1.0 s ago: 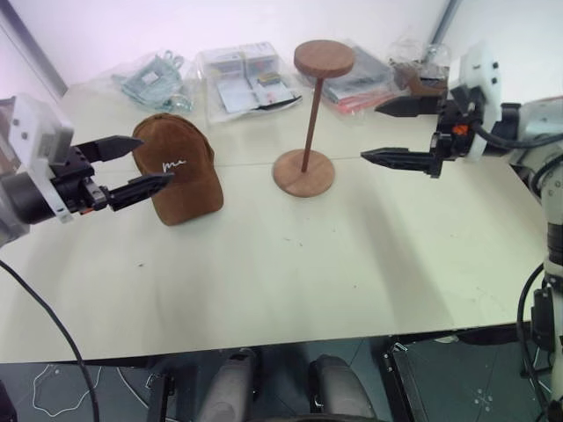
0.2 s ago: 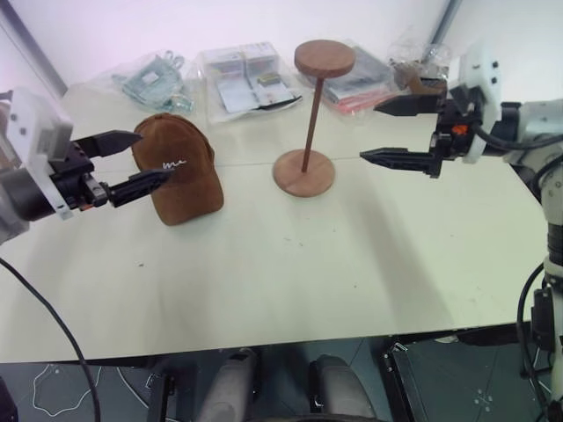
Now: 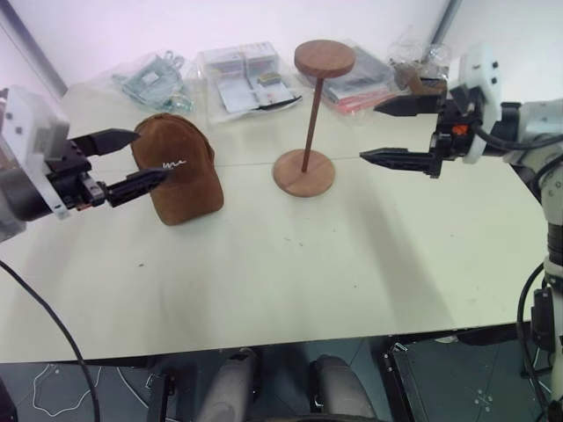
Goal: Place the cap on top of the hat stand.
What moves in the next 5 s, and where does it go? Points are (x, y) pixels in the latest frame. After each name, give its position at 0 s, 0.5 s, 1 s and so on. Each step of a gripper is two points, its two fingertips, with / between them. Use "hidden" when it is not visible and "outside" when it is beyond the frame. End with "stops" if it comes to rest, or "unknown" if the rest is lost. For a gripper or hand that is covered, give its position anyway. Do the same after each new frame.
brown baseball cap: (179, 167) (179, 167) (179, 167) (179, 167) (179, 167) (180, 165) (182, 159) (185, 156) (194, 100) (226, 21) (281, 7)
left gripper: (140, 134)/(171, 172) (158, 183)/(188, 220) (154, 205)/(186, 233) (150, 207)/(182, 234) (162, 200)/(190, 223) (154, 191)/(176, 215) (156, 194)/(160, 200) (156, 193)/(158, 197) (157, 142)/(159, 146) (180, 67)/(182, 71) (233, 50)/(235, 55)
right gripper: (373, 108)/(359, 155) (364, 127)/(352, 170) (344, 134)/(336, 178) (345, 132)/(335, 176) (348, 128)/(337, 174) (349, 128)/(338, 173) (353, 127)/(341, 172) (355, 127)/(342, 173) (360, 120)/(347, 167) (380, 107)/(363, 151) (410, 93)/(385, 134)

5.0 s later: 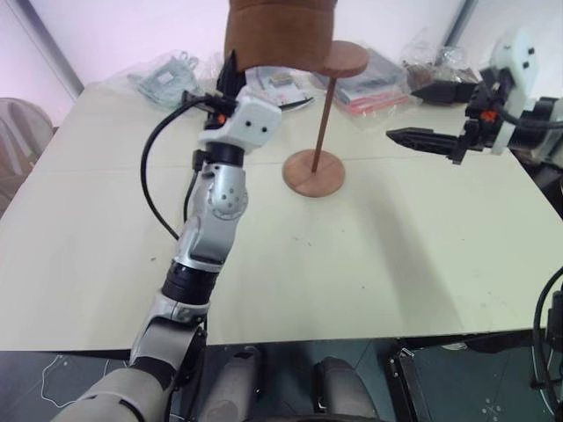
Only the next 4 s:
brown baseball cap: (281, 7) (315, 24) (331, 45) (339, 72) (333, 102) (332, 108) (331, 107) stops
left gripper: (233, 50)/(235, 55) (265, 70)/(267, 74) (283, 93)/(285, 97) (293, 123)/(295, 127) (296, 133)/(298, 138) (295, 148)/(315, 172) (302, 173)/(332, 207) (226, 142)/(256, 176) (185, 124)/(210, 159)
right gripper: (410, 93)/(385, 134) (410, 96)/(386, 137) (410, 100)/(386, 139) (410, 102)/(387, 142) (409, 104)/(386, 144) (408, 104)/(386, 144) (406, 104)/(384, 144) (405, 113)/(384, 154) (406, 115)/(385, 157)

